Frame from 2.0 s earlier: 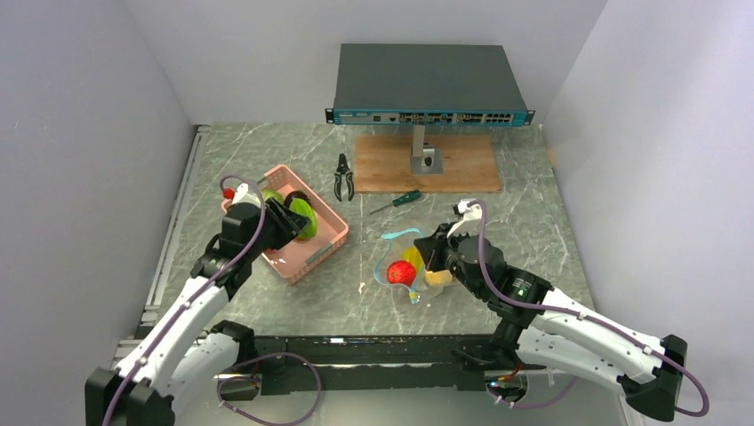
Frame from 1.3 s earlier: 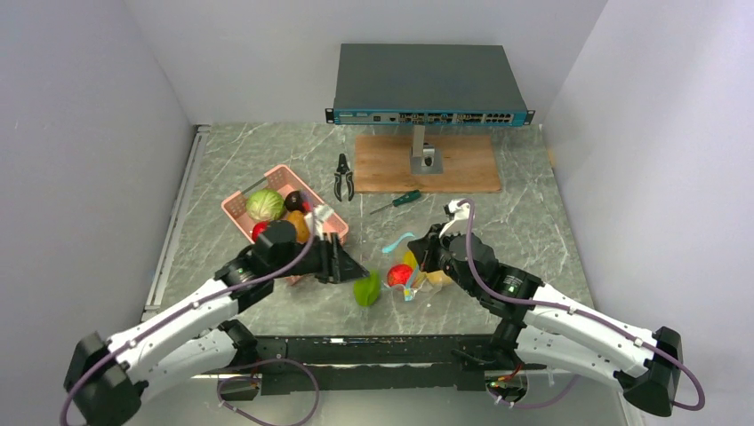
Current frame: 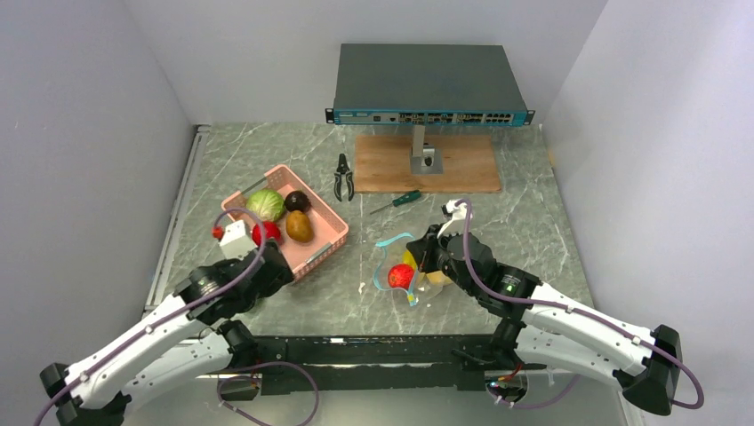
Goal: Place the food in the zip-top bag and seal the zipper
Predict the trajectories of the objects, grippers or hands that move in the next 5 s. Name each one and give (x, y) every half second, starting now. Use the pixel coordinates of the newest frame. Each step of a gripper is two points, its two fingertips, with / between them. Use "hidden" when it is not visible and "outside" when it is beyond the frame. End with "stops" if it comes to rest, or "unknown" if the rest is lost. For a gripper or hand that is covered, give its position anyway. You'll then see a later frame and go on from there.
green starfruit: hidden (251, 290) (255, 290) (259, 292) (258, 288) (261, 249) (304, 226) (393, 268) (397, 274) (398, 270) (408, 269)
red tomato-like fruit: (401, 277) (401, 277) (402, 277) (403, 278) (403, 278) (402, 278) (402, 278) (405, 277) (405, 277) (406, 277) (407, 261)
yellow banana-like fruit: (413, 259) (413, 259) (413, 259) (413, 259) (413, 259) (413, 259) (413, 259) hidden hidden (422, 244) (415, 240)
robot's left gripper: (251, 283)/(285, 268) (221, 287)/(249, 261) (239, 299)/(262, 272) (254, 305)/(275, 278) (254, 295)/(267, 278) (234, 269)/(247, 252) (298, 240)/(309, 233) (383, 280)/(385, 281) (374, 279)/(386, 280) (371, 283)/(382, 283) (394, 266)/(394, 266)

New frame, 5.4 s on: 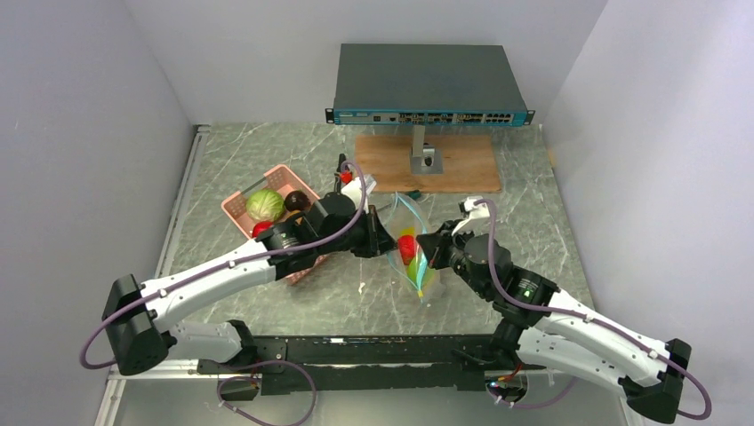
green starfruit: (416, 269) (412, 264) (418, 269) (415, 285) (411, 289) (413, 285) (414, 283) stops
clear zip-top bag with blue zipper: (411, 247) (411, 251) (416, 256) (414, 269) (411, 272) (410, 268) stops
brown potato: (298, 226) (298, 226) (298, 226) (298, 226) (298, 226) (298, 226) (298, 226) (298, 226) (297, 228) (299, 229) (329, 247)
red tomato-like fruit: (408, 248) (403, 251) (409, 256) (412, 266) (411, 267) (414, 264) (415, 263) (417, 261) (419, 261) (420, 262) hidden
yellow-orange peach: (428, 274) (428, 274) (436, 276) (439, 287) stops
robot's left gripper: (397, 245)/(397, 245) (384, 253)/(384, 253) (385, 268)/(385, 268) (367, 277)/(367, 277) (358, 276)/(370, 277) (334, 261)/(363, 265) (273, 241)/(307, 233) (272, 227)/(302, 219) (283, 233)/(309, 227) (283, 229)/(306, 224) (315, 249)/(332, 246)
robot's right gripper: (419, 235)/(419, 235) (436, 229)/(436, 229) (436, 229)/(436, 229) (405, 259)/(405, 259) (404, 255)/(404, 255) (406, 249)/(406, 249) (410, 248)/(410, 248) (411, 245)/(411, 245) (414, 245)/(414, 245) (414, 247)/(414, 247) (407, 248)/(407, 248)

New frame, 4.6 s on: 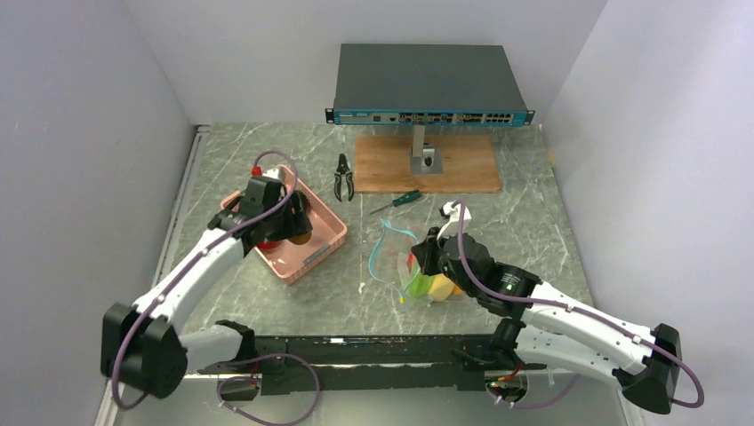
brown potato: (299, 229) (342, 254) (371, 262) (385, 263) (390, 265) stops
red apple: (267, 237) (266, 235) (265, 234) (265, 234) (265, 234) hidden (265, 234) (265, 234) (268, 236) (295, 226) (343, 250)
robot's left gripper: (287, 232)/(310, 227) (332, 254)/(347, 254) (362, 269)/(378, 272) (378, 261)/(394, 263) (364, 256)/(388, 261) (298, 240)/(331, 241) (249, 227)/(284, 228) (247, 227)/(280, 232) (256, 237)/(281, 241) (268, 232)/(293, 235) (339, 262)/(354, 267)
robot's right gripper: (414, 247)/(414, 247) (405, 248)/(405, 248) stops

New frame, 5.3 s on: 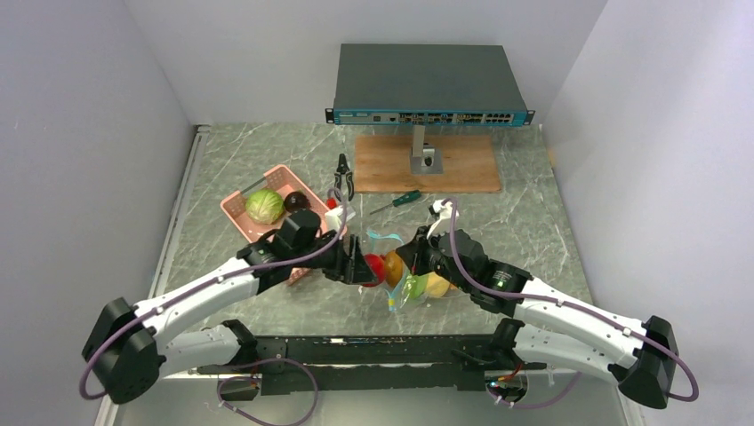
red apple: (371, 269) (390, 267) (390, 275) (389, 277) (389, 276) (391, 275) (395, 276) stops
dark purple mangosteen: (297, 201) (297, 201) (297, 201) (297, 201) (297, 201) (297, 201) (297, 201) (297, 202) (297, 202) (298, 203) (307, 214)
robot's left gripper: (362, 273)/(376, 278) (378, 270)/(394, 274) (378, 267)/(399, 274) (367, 261)/(390, 270) (325, 243)/(355, 247) (264, 237)/(294, 222) (258, 233)/(273, 205) (284, 219)/(294, 190) (290, 215)/(296, 187) (290, 213)/(294, 193) (290, 206)/(297, 192)

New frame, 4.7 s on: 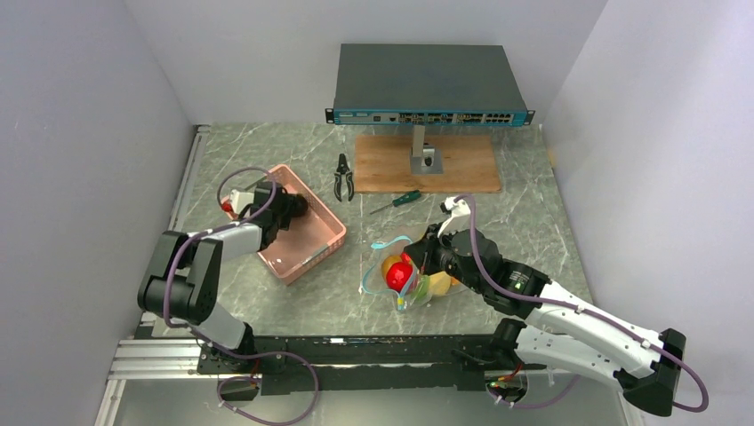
clear zip-top bag with blue zipper: (409, 272) (408, 271) (408, 270) (407, 267) (403, 259) (399, 259) stops
dark purple mangosteen: (296, 206) (318, 223) (341, 250) (368, 277) (388, 269) (382, 261) (369, 260) (364, 268) (369, 279) (374, 281) (379, 282)
red tomato-like fruit: (412, 260) (412, 260) (411, 259) hidden hidden (386, 248) (382, 250) (381, 255) stops
yellow banana-like fruit: hidden hidden hidden (417, 237) (406, 230) (397, 229) (391, 236) (390, 241) (390, 244) (385, 246) (381, 248)
yellow-orange peach: (439, 282) (439, 282) (437, 282) (435, 278) (426, 270) (419, 269) (413, 273) (413, 274) (417, 271) (412, 269) (407, 267)
robot's left gripper: (289, 212)/(293, 196) (306, 205)/(315, 196) (332, 243)/(339, 245) (359, 274)/(368, 275) (385, 259)/(395, 260) (373, 253)/(388, 255) (345, 251)/(371, 256) (332, 248)/(350, 253) (343, 275)/(356, 277) (360, 276)/(369, 277) (371, 271)/(372, 271)
robot's right gripper: (406, 248)/(406, 248) (403, 248)/(403, 248) (401, 246)/(401, 246) (396, 245)/(396, 245) (391, 247)/(391, 247) (393, 243)/(393, 243) (391, 229)/(391, 229) stops

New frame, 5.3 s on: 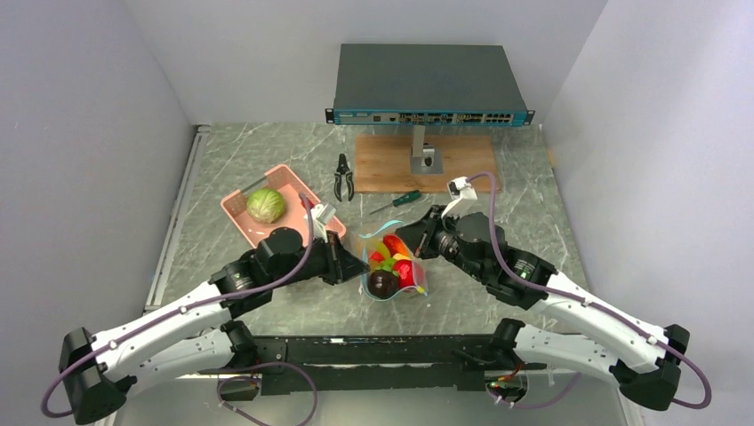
green starfruit: hidden (386, 295) (377, 283) (378, 271) hidden hidden hidden hidden (361, 287) (362, 280) (363, 281)
clear zip-top bag with blue zipper: (394, 260) (384, 262) (378, 260) (369, 269) (363, 272) (359, 270) (360, 270) (359, 283) (357, 292) (358, 284) (360, 282)
brown potato: hidden (366, 278) (362, 256) (356, 266) (349, 266) (345, 264) (343, 264) (342, 280) (339, 291) (335, 279) (338, 281)
red apple: (405, 274) (403, 278) (396, 278) (381, 292) (376, 300) (378, 296) (385, 281) (384, 281) (381, 286) (382, 278) (384, 277)
dark purple mangosteen: (382, 282) (383, 272) (388, 247) (370, 251) hidden hidden hidden hidden hidden hidden hidden
red tomato-like fruit: (377, 260) (355, 275) (351, 270) (341, 285) (337, 286) (339, 285) (346, 286) (347, 303) (343, 316) (342, 307) (346, 308)
yellow banana-like fruit: (378, 249) hidden hidden hidden hidden hidden hidden hidden (324, 315) (323, 310) (329, 311)
yellow-orange peach: (404, 266) hidden (379, 293) (368, 295) hidden hidden (374, 295) (380, 301) (376, 313) (375, 307) (381, 305)
robot's left gripper: (369, 266)/(369, 266) (361, 250)/(361, 250) (351, 242)/(351, 242) (343, 255)/(343, 255) (343, 246)/(343, 246) (341, 246)/(341, 246) (301, 236)/(323, 240) (320, 231)/(335, 272) (358, 258)/(358, 270) (348, 257)/(348, 257) (351, 263)/(351, 263)
robot's right gripper: (398, 229)/(398, 229) (395, 218)/(395, 218) (394, 229)/(394, 229) (381, 244)/(381, 244) (358, 283)/(373, 265) (362, 284)/(373, 272) (383, 249)/(383, 249) (361, 276)/(361, 276) (361, 278)/(361, 277) (388, 271)/(399, 248) (400, 256)/(401, 253)

